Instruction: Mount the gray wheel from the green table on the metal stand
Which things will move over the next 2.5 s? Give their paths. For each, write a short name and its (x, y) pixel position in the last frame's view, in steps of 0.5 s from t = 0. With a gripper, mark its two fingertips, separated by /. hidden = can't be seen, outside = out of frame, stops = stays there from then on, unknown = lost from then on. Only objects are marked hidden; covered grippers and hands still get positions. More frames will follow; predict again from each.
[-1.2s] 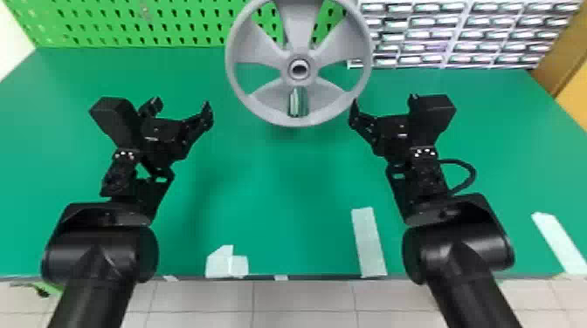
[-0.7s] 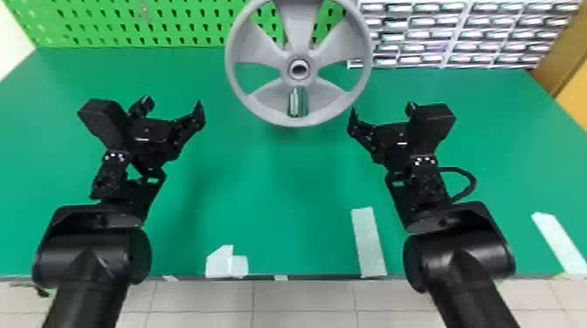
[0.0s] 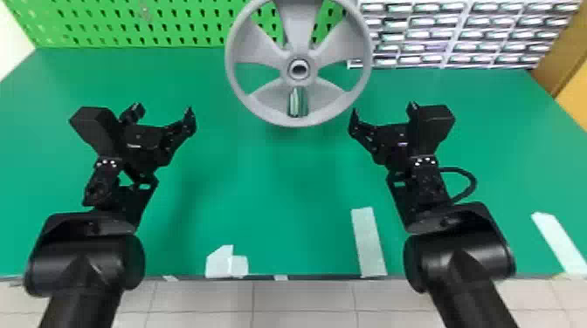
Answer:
robot's right gripper: (359, 104)/(412, 100) (363, 105)/(415, 101) (364, 109)/(417, 106) (367, 110)/(419, 107) stops

